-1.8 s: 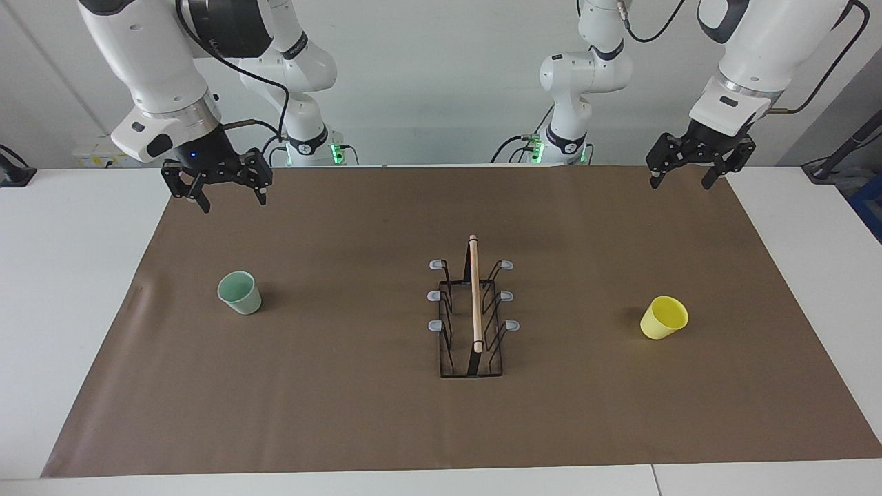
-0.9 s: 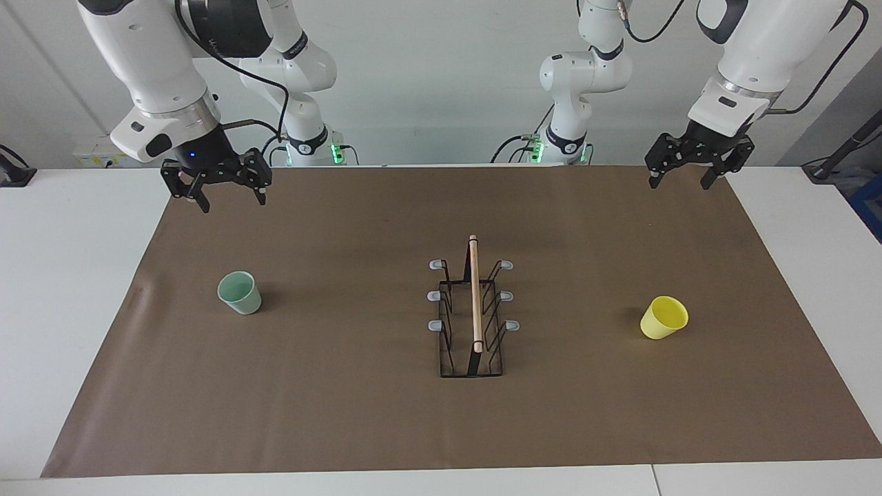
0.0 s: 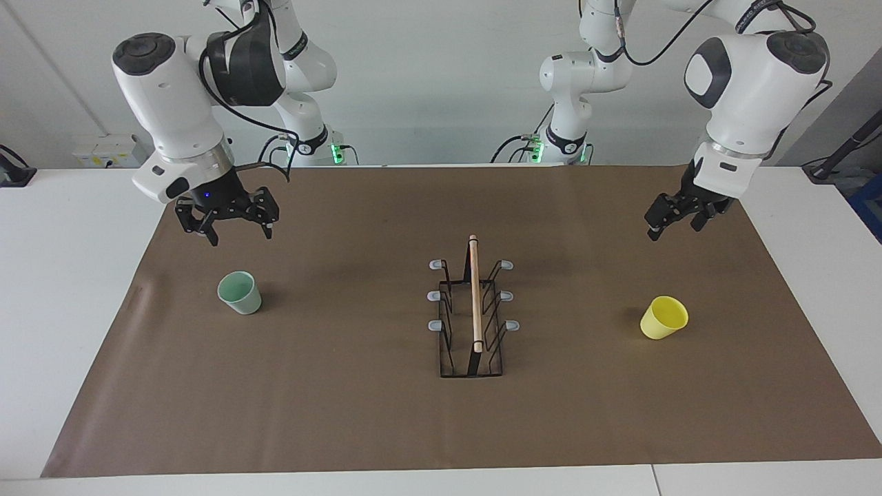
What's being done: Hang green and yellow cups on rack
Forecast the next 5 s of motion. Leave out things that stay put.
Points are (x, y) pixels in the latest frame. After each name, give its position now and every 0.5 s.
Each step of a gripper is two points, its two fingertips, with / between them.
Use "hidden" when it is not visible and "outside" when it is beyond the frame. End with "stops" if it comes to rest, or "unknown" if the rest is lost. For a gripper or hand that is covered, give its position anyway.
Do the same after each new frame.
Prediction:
robot's left gripper: (655, 236)/(695, 227) (673, 270)/(688, 248) (687, 271)/(675, 245) (704, 295)/(672, 265) (713, 305)/(678, 278) (694, 312)/(660, 286) (695, 317)/(659, 292) (687, 324)/(653, 298) (681, 329)/(646, 304) (678, 334)/(643, 309) (676, 340)/(641, 315)
robot's right gripper: (217, 241)/(267, 235) (214, 283)/(262, 269) (216, 287)/(256, 264) (207, 296)/(220, 261) (258, 309)/(251, 276) (294, 317)/(287, 286) (261, 319)/(261, 289) (253, 321)/(253, 291) (237, 323)/(238, 293) (232, 321)/(232, 299) (229, 320)/(230, 300)

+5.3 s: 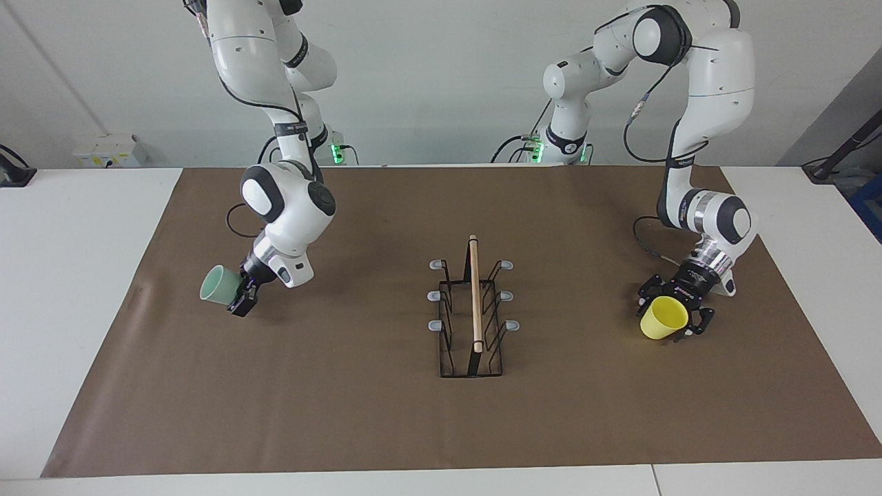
green cup: (223, 287) (242, 281) (291, 270) (355, 259) (400, 250) (416, 249) (433, 251) (444, 253) (444, 259) (442, 266) (441, 273)
yellow cup: (663, 317) (665, 318) (671, 317) (681, 310) (678, 309) (688, 298) (697, 292) (700, 292) (693, 297) (669, 294) (637, 284)
robot's left gripper: (677, 341)/(641, 317) (669, 341)/(643, 324) (676, 342)/(652, 324) (685, 334)/(668, 316) (683, 333)/(673, 315) (692, 324)/(691, 306) (697, 317)/(703, 300) (703, 315)/(713, 299) (691, 322)/(704, 306) (675, 322)/(687, 303) (639, 310)/(651, 287)
robot's right gripper: (229, 312)/(233, 293) (246, 305)/(255, 285) (301, 295)/(316, 275) (359, 286)/(377, 264) (407, 277)/(427, 253) (426, 273)/(448, 249) (438, 276)/(458, 254) (453, 270)/(472, 249) (450, 277)/(467, 257) (444, 281)/(465, 256) (431, 277)/(460, 250)

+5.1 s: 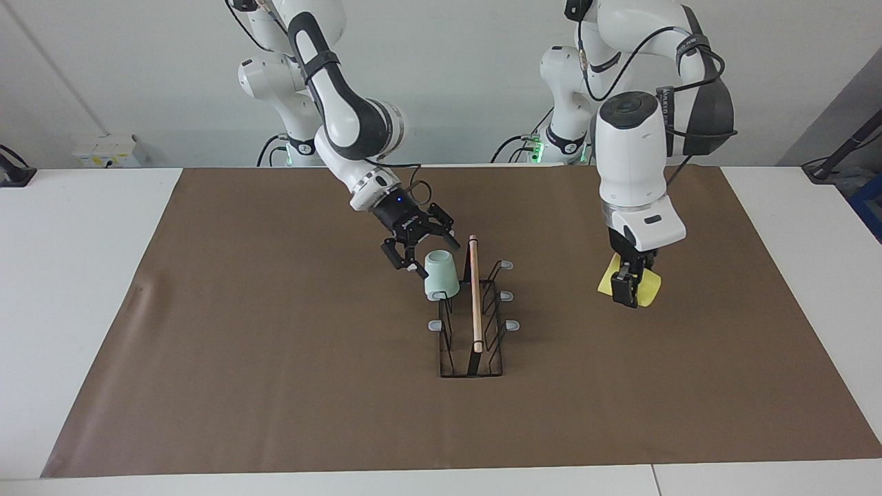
yellow cup: (630, 282) (611, 263) (588, 241) (560, 227) (546, 236) (532, 246) (523, 250) (526, 254) (526, 255) (524, 256) (520, 258)
robot's left gripper: (632, 306)/(644, 282) (617, 287)/(628, 262) (596, 263)/(605, 238) (566, 246)/(572, 221) (558, 259)/(562, 233) (538, 265)/(546, 239) (533, 271)/(543, 245) (535, 274)/(546, 249) (535, 275)/(545, 250) (534, 276)/(542, 251) (529, 278)/(538, 253)
robot's right gripper: (428, 276)/(456, 251) (407, 291)/(425, 271) (376, 305)/(379, 285) (308, 300)/(307, 272) (282, 267)/(283, 233) (261, 239)/(278, 203) (248, 214)/(286, 187) (239, 213)/(280, 189) (230, 194)/(276, 177) (234, 207)/(281, 192) (230, 209)/(277, 195)

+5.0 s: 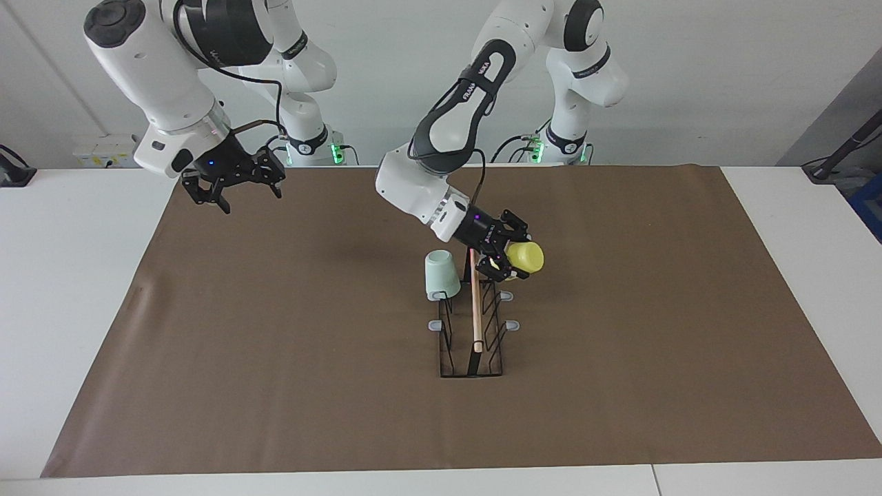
yellow cup: (520, 258) (518, 259) (515, 257) (506, 268) (500, 276) stops
robot's left gripper: (529, 278)/(538, 253) (528, 278)/(537, 254) (521, 276)/(531, 252) (516, 279)/(530, 246) (518, 279)/(531, 245) (588, 283)/(605, 245) (655, 294)/(678, 260) (695, 271)/(735, 255) (659, 212)/(706, 213) (651, 182)/(698, 184) (658, 175)/(706, 179)
robot's right gripper: (230, 209)/(277, 195) (231, 208)/(278, 196) (232, 208)/(279, 195) (230, 208)/(277, 196) (233, 209)/(280, 196) (232, 209)/(279, 196) (232, 209)/(279, 196) (225, 209)/(273, 198) (215, 209)/(263, 198) (210, 206)/(260, 195) (205, 205)/(255, 194)

